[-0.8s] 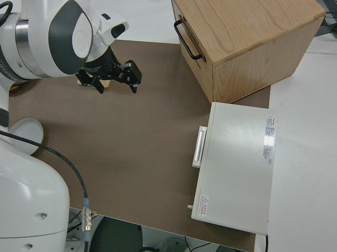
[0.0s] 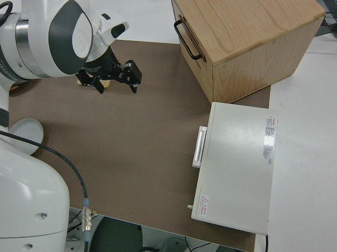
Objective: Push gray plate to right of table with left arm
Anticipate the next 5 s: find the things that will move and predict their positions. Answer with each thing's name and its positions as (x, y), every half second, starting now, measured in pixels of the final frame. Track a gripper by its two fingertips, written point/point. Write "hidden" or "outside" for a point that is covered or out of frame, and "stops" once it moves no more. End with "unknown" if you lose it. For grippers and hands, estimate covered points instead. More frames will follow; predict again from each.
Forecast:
left gripper: outside outside outside outside outside outside (15, 134)/(7, 138) (15, 135)/(9, 138) (15, 137)/(12, 139) stops

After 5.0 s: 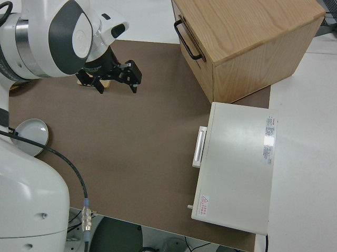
gray plate: (31, 138) (42, 141) (57, 144) (75, 145) (88, 146) (98, 146) (105, 146) (108, 145) stops
left gripper: (17, 137)/(14, 139) (28, 142)/(25, 143) (43, 145)/(40, 146) (59, 147)/(57, 148) (72, 149)/(69, 149) (82, 150)/(79, 150) (91, 149)/(80, 150) (93, 143)/(73, 145) (83, 129)/(61, 131) (54, 111)/(32, 112) outside

